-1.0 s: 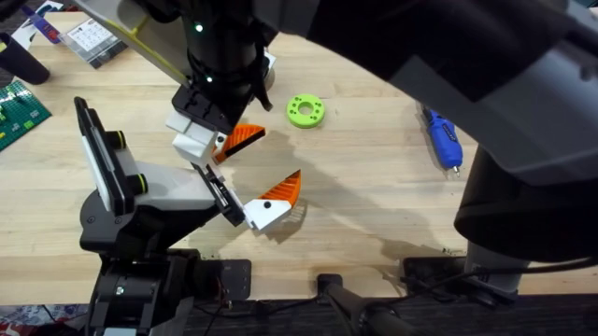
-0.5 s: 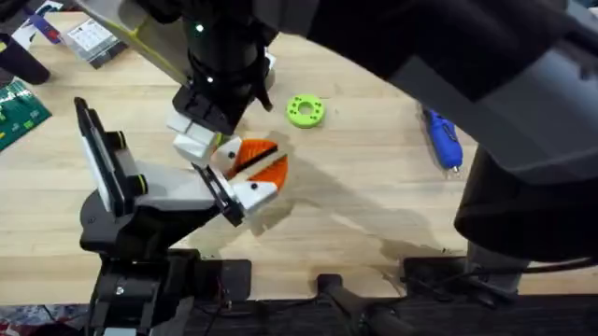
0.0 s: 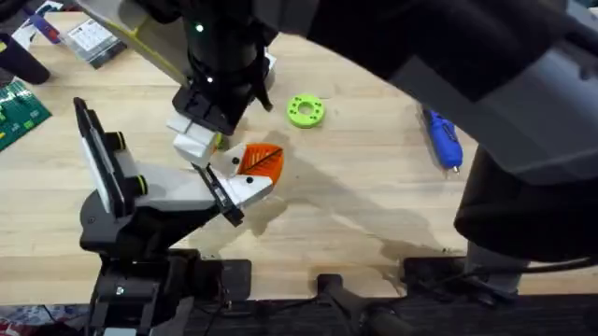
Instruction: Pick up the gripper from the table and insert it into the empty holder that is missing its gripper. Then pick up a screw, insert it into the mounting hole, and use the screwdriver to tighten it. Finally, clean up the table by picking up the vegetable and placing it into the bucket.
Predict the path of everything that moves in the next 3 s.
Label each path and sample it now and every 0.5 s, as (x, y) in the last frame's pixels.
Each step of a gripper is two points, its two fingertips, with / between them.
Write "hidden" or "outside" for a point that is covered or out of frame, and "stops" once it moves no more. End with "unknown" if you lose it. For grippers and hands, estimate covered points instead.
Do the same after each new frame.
robot's right gripper: (210, 148)/(240, 99) (213, 141)/(245, 94) (243, 114)/(278, 77) (282, 86)/(324, 59) (318, 58)/(369, 31) (359, 36)/(419, 8) (418, 103)/(479, 86)

